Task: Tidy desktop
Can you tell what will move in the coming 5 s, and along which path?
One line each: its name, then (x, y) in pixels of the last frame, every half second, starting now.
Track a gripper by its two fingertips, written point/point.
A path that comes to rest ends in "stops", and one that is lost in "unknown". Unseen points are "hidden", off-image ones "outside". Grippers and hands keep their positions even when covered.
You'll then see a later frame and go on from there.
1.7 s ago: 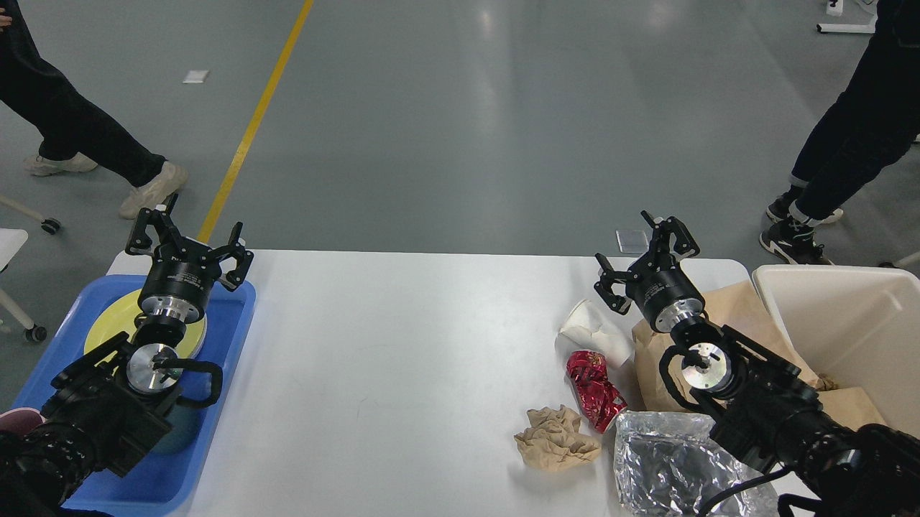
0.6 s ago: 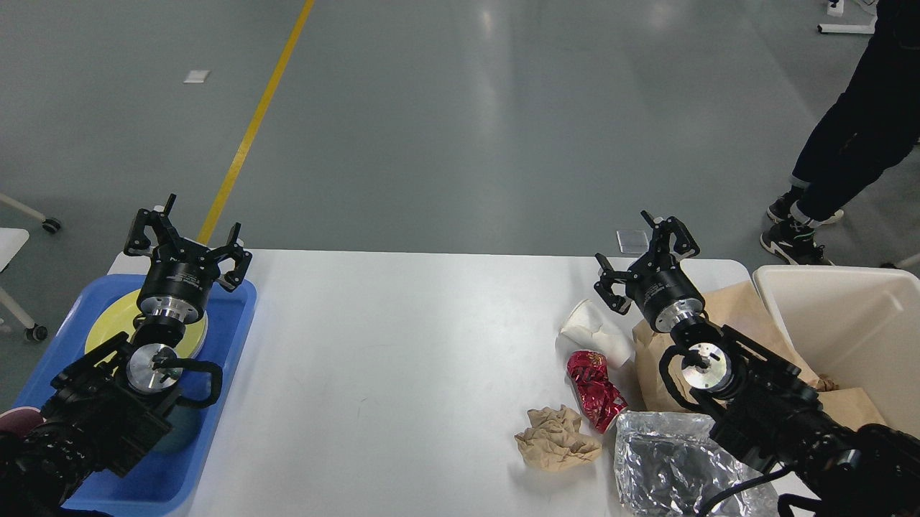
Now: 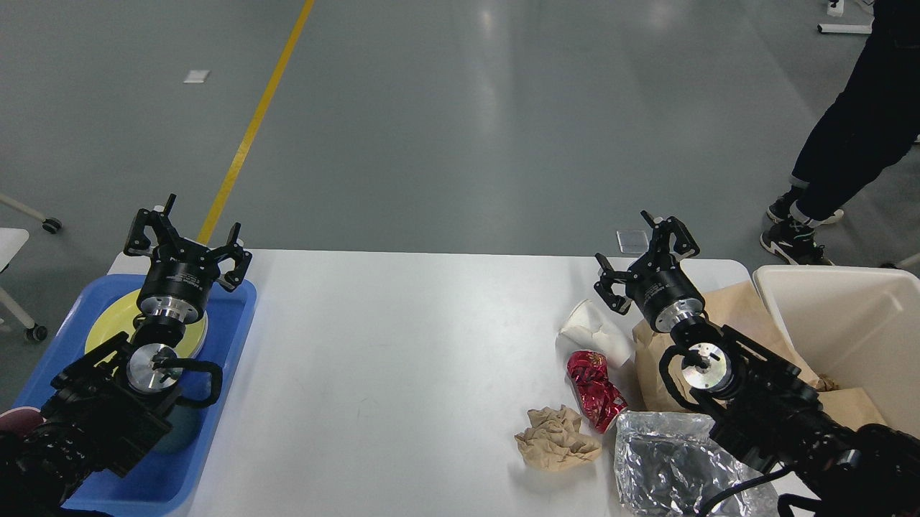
robot's right gripper: (640, 209)/(599, 249) (646, 199)/(603, 238) (727, 171)/(673, 204) (732, 196)/(679, 228) (736, 188)/(682, 220) (818, 117)/(762, 161) (871, 18)/(833, 83) outside (879, 120)/outside (749, 232)/(810, 258) (746, 313)/(804, 339)

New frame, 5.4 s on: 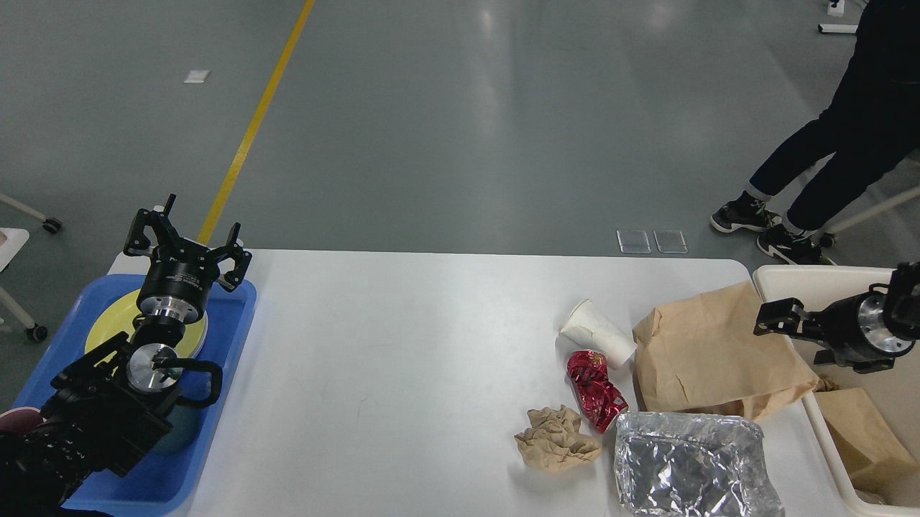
brown paper bag: (717, 353) (716, 353) (712, 354) (710, 352) (708, 351) (687, 352) (687, 352) (683, 355) (687, 328) (704, 246) (846, 155)
white paper cup: (595, 333) (595, 333) (593, 333) (589, 333) (586, 333) (572, 326) stops
robot's right gripper: (764, 329)/(821, 355) (742, 321)/(795, 345) (733, 334)/(784, 360) (742, 318)/(794, 342) (737, 328)/(791, 351) (724, 364)/(782, 363) (728, 354)/(785, 352) (739, 358)/(739, 358) (741, 337)/(741, 337) (768, 248)/(768, 248) outside

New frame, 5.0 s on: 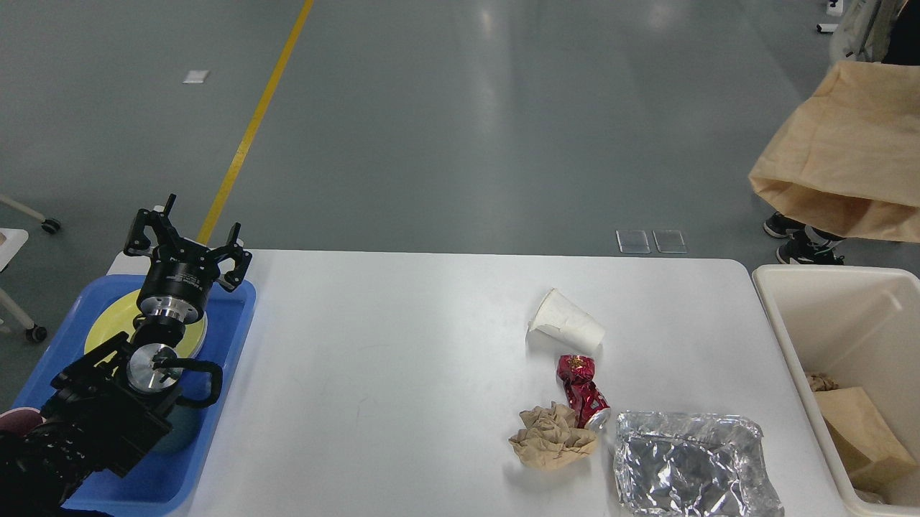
brown paper bag: (851, 152) (910, 166) (891, 257) (873, 348) (850, 414) stops
robot's right gripper: outside outside outside outside outside outside (738, 204)/(784, 240) (654, 313)/(701, 342) (630, 365)/(679, 390) (582, 347)/(627, 368) (546, 352)/(589, 373)

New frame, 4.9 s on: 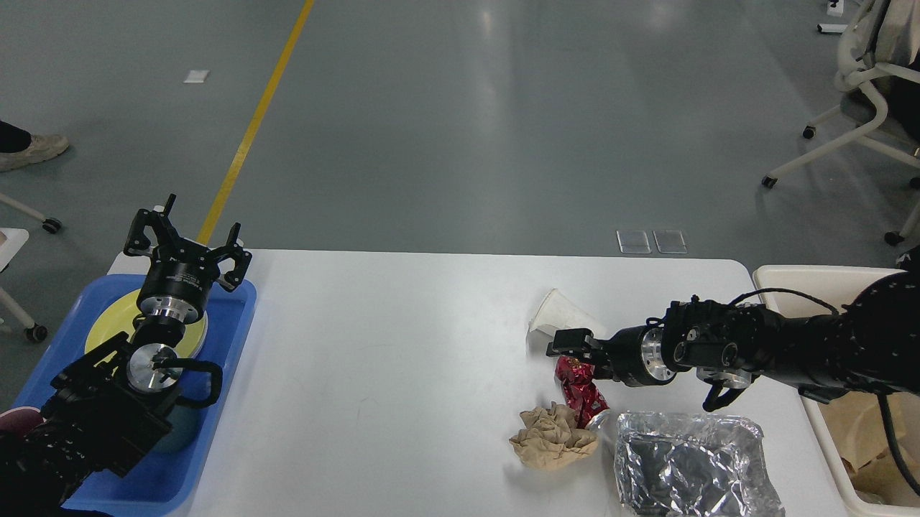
crushed red can: (581, 391) (582, 402) (576, 406) (563, 401) (538, 381) stops
crumpled brown paper ball: (552, 437) (551, 444) (549, 448) (544, 451) (543, 454) (546, 449) stops
robot's right gripper: (550, 348)/(593, 369) (550, 362)/(592, 382) (554, 370)/(572, 378) (557, 378)/(557, 378) (557, 350)/(557, 350) (569, 334)/(569, 334) (592, 296)/(636, 320) (706, 149)/(759, 185) (635, 125)/(707, 127) (511, 260)/(566, 240) (518, 329)/(568, 314)

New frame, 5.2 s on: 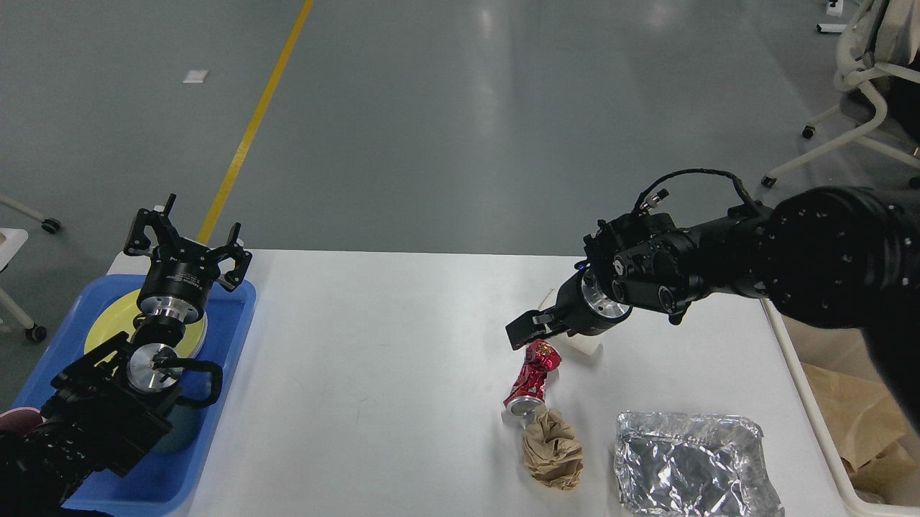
crushed red can: (532, 379) (532, 379) (532, 379) (532, 379) (532, 379) (532, 379) (525, 377) (517, 370) (540, 321) (699, 226) (880, 243)
robot's right gripper: (509, 339)/(560, 330) (493, 306)/(540, 329) (505, 327)/(549, 351) (518, 347)/(563, 371) (514, 351)/(556, 375) (513, 357)/(548, 378) (521, 374)/(521, 374) (510, 370)/(510, 370) (506, 327)/(506, 327) (687, 203)/(687, 203) (898, 211)/(898, 211)

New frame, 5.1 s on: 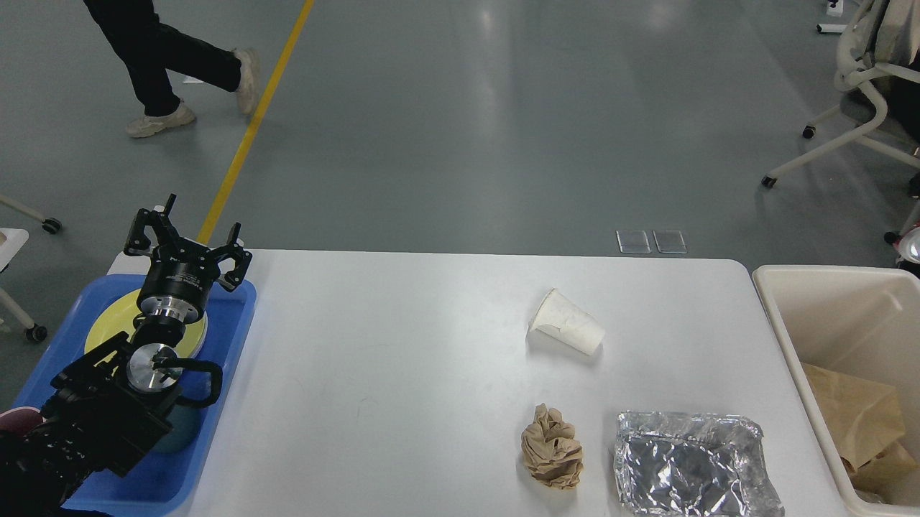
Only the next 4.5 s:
crushed red can: (910, 246) hidden (902, 310) (822, 371) hidden hidden hidden hidden hidden hidden
robot's right gripper: (919, 217)/(919, 217) outside (908, 277)/outside (907, 282)/outside (906, 259)/outside (804, 161)/(848, 199) (635, 154)/(688, 176) (551, 243)/(608, 227) (547, 338)/(585, 294) (530, 353)/(565, 312)

